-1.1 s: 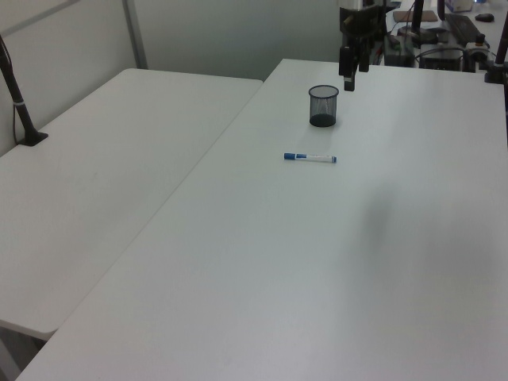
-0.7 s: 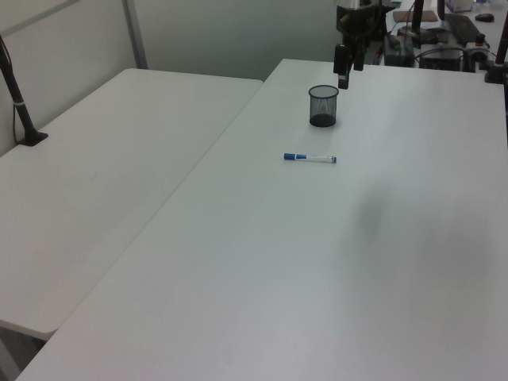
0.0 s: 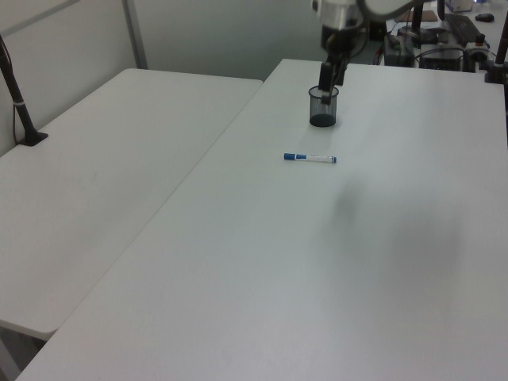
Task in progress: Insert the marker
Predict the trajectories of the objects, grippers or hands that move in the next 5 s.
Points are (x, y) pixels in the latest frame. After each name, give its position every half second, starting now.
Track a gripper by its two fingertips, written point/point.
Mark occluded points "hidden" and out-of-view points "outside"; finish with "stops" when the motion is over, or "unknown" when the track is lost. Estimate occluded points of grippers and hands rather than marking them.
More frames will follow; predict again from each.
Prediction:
blue and white marker: (310, 158) (310, 158) (310, 158) (310, 158) (309, 158) (309, 130) (311, 83) (316, 57) (318, 65) (318, 81) (320, 102)
gripper: (339, 85)/(327, 102) (325, 105)/(314, 121) (316, 130)/(309, 143) (302, 146)/(296, 155) (296, 154)/(292, 159) (289, 137)/(286, 140) (299, 76)/(296, 78) (308, 41)/(304, 43) (310, 56)/(306, 58) (310, 64)/(305, 67) (302, 71)/(285, 82)

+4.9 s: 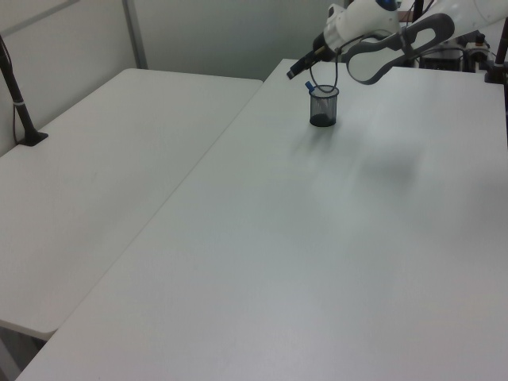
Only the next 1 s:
gripper: (305, 67)/(290, 77) (287, 91)/(272, 106) (322, 84)/(310, 102)

